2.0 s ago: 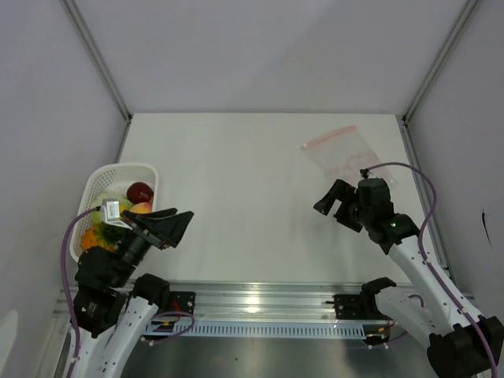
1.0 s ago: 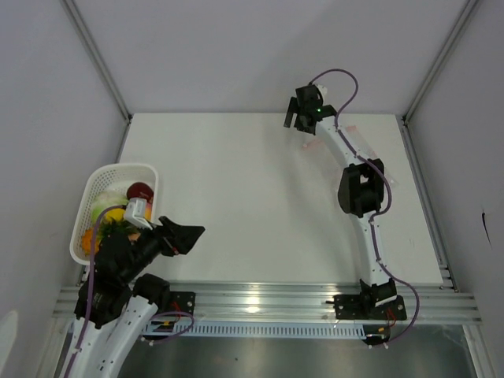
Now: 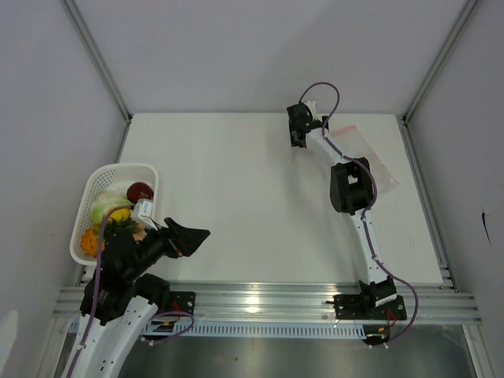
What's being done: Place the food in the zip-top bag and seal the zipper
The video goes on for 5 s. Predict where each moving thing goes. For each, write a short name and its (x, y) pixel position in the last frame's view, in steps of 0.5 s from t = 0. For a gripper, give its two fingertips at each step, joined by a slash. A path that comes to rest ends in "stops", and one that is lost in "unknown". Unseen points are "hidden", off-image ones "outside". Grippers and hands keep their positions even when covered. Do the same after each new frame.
clear zip-top bag: (350, 164) (355, 166) (357, 166) (358, 166) (358, 166) (362, 169) (378, 183) (389, 192) stops
robot's left gripper: (192, 231)/(208, 230) (193, 233)/(209, 232) (195, 235)/(210, 233) (195, 235)/(210, 234) (195, 235)/(210, 234) (195, 235)/(210, 234) (196, 237)/(210, 236) stops
robot's right gripper: (304, 144)/(325, 142) (309, 172)/(331, 169) (300, 160)/(325, 157) (305, 142)/(327, 140) (310, 141)/(330, 141) (322, 144)/(341, 145) (336, 161)/(353, 161) (344, 179)/(365, 180) (349, 173)/(370, 175) (342, 163)/(361, 165) (350, 169)/(367, 170)

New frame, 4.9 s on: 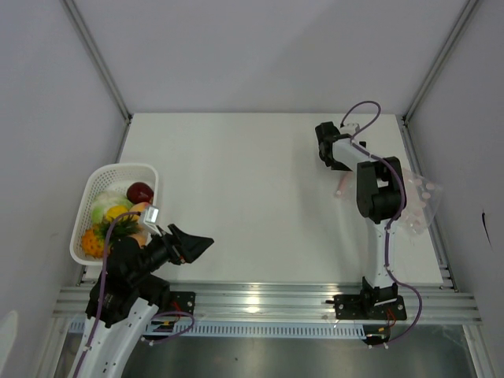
clear zip-top bag: (391, 194) (396, 198) (357, 173) (288, 184) (258, 196) (249, 204) (253, 205) (251, 206) (252, 206) (254, 206) (252, 202)
robot's left gripper: (198, 239)/(212, 238) (198, 239)/(212, 238) (192, 235)/(208, 233) (200, 226)/(217, 222) (213, 217)/(229, 209) (223, 206)/(225, 205) (222, 210)/(222, 210) (222, 209)/(222, 209) (215, 213)/(215, 213) (208, 213)/(208, 213) (208, 218)/(216, 215)
robot's right gripper: (349, 169)/(367, 170) (370, 181)/(372, 181) (343, 162)/(343, 162) (270, 174)/(270, 174) (242, 199)/(242, 199) (238, 205)/(239, 205) (231, 193)/(239, 188) (232, 200)/(233, 199) (248, 182)/(248, 182) (258, 170)/(258, 170) (247, 177)/(247, 177)

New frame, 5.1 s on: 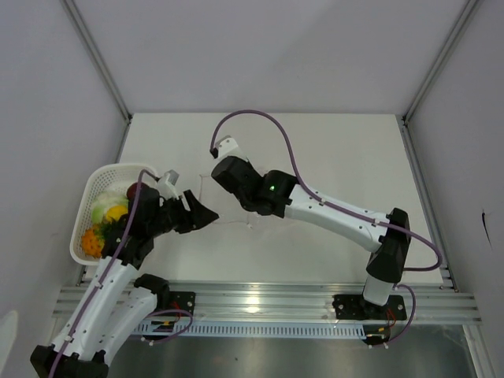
clear zip-top bag: (250, 201) (252, 198) (255, 198) (256, 198) (256, 198) (254, 198) (252, 195) (257, 189) (265, 184) (273, 180) (269, 182)
toy pineapple: (104, 237) (104, 237) (104, 237) (104, 237) (103, 235) (101, 227) (134, 193) (173, 176) (201, 179) (225, 182) (227, 183)
yellow lemon: (117, 215) hidden hidden hidden hidden (117, 206) hidden hidden hidden (99, 246) (99, 246)
robot's left gripper: (204, 218)/(217, 215) (157, 215)/(178, 203) (125, 235)/(148, 212) (115, 245)/(130, 219) (119, 237)/(131, 217) (122, 227)/(122, 227) (133, 199)/(133, 199) (182, 182)/(182, 182) (202, 191)/(202, 191) (209, 203)/(209, 203) (207, 205)/(207, 205)
robot's right gripper: (245, 180)/(245, 180) (242, 186)/(242, 186) (245, 196)/(245, 196) (245, 194)/(245, 194) (244, 194)/(244, 194) (243, 195)/(243, 195) (239, 188)/(239, 188) (256, 171)/(256, 171) (261, 170)/(261, 170) (256, 164)/(256, 164) (252, 175)/(252, 175)

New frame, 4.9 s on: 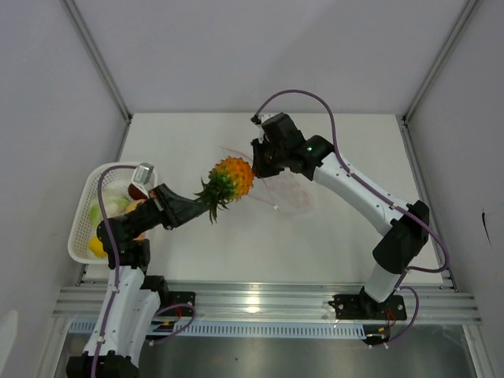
clear zip-top bag: (269, 182) (267, 184) (263, 189) (255, 186) (254, 186) (244, 186) (233, 186) (239, 189) (240, 185) (242, 200) (238, 201)
toy pineapple: (227, 183) (227, 183) (231, 182) (227, 183) (223, 187) (217, 196) (211, 205) (214, 205) (214, 213) hidden (223, 209)
robot's left gripper: (208, 205)/(208, 205) (209, 209)/(209, 209) (212, 210)/(212, 210) (211, 210)/(211, 210) (210, 214)/(210, 214) (208, 221)/(208, 221) (207, 226)/(207, 226) (208, 230)/(208, 230) (211, 235)/(211, 235) (212, 225)/(212, 225) (215, 225)/(215, 225)
robot's right gripper: (252, 174)/(252, 174) (246, 177)/(246, 177) (244, 180)/(244, 180) (242, 171)/(242, 171) (241, 173)/(241, 173) (234, 175)/(234, 175) (229, 175)/(229, 175) (239, 179)/(239, 179) (237, 179)/(237, 179) (225, 202)/(225, 202) (226, 191)/(226, 191)

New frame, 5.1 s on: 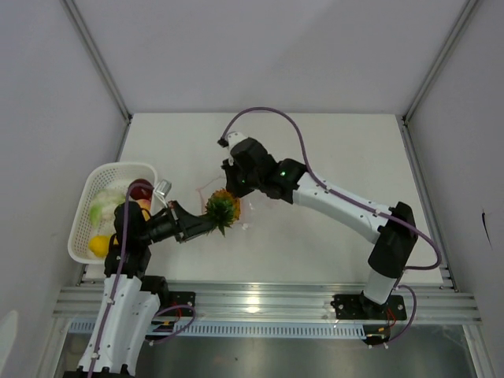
clear zip-top bag: (237, 201) (233, 205) (235, 204) (236, 205) (235, 207) (231, 210) (252, 211) (232, 206) (234, 212) (246, 205) (250, 204)
toy pineapple: (223, 209) (224, 211) (237, 207) (240, 207) (237, 212) (221, 232) (262, 217) (224, 217) (225, 235) (251, 221) (250, 210)
robot's left gripper: (215, 225)/(215, 225) (215, 222)/(216, 222) (195, 211)/(206, 212) (197, 220)/(208, 213) (212, 215)/(212, 215) (211, 205)/(211, 205) (217, 210)/(217, 210) (217, 208)/(217, 208) (214, 200)/(214, 200) (216, 202)/(216, 202) (196, 204)/(210, 202)
robot's right gripper: (227, 190)/(227, 190) (218, 191)/(218, 191) (225, 191)/(225, 191) (226, 188)/(226, 188) (225, 193)/(225, 193) (250, 168)/(250, 168) (251, 193)/(251, 193) (257, 172)/(257, 172) (267, 175)/(267, 175) stops

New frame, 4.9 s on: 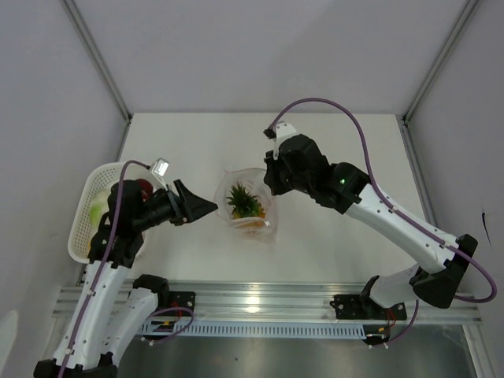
clear zip-top bag: (247, 205) (258, 202) stops
toy pineapple: (247, 209) (259, 214) (257, 210) (256, 209) (256, 209) (257, 209) (256, 209) (255, 208) (255, 209) (255, 210) (263, 210)
red apple: (140, 190) (140, 190) (140, 190) (141, 191) (141, 193) (140, 193) (146, 174) (178, 165) (214, 172) (230, 180) (234, 193)
robot's left gripper: (205, 208)/(216, 205) (149, 194)/(173, 180) (123, 205)/(142, 184) (127, 203)/(142, 183) (130, 201)/(144, 182) (135, 203)/(147, 187) (133, 185)/(146, 168) (183, 172)/(196, 165) (215, 175)/(223, 177) (230, 184)/(240, 186) (230, 199)/(245, 200)
robot's right gripper: (266, 179)/(266, 179) (270, 175)/(270, 175) (262, 179)/(262, 179) (259, 179)/(259, 179) (259, 179)/(259, 179) (261, 180)/(261, 180) (260, 180)/(260, 180) (260, 179)/(260, 179) (255, 179)/(255, 179) (254, 179)/(254, 179) (254, 175)/(254, 175)

